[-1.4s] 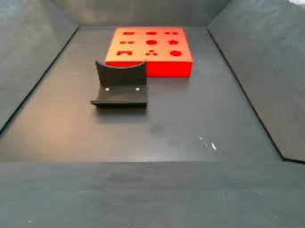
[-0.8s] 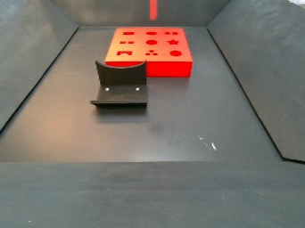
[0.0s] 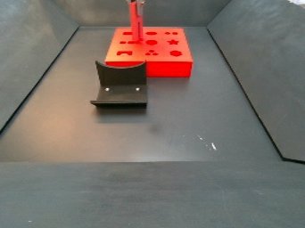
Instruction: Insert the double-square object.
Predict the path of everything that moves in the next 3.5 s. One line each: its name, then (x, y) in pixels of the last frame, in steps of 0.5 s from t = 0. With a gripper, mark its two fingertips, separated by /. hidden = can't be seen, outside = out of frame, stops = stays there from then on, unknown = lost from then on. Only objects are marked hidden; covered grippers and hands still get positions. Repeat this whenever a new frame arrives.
red double-square peg: (137, 20) (131, 19) (126, 17) (126, 17) (124, 21) stops
robot gripper: (141, 15)/(132, 13) (134, 14)/(128, 12) (128, 14)/(125, 11) (127, 13)/(126, 10) (124, 18)/(124, 15) (127, 19)/(128, 16) stops

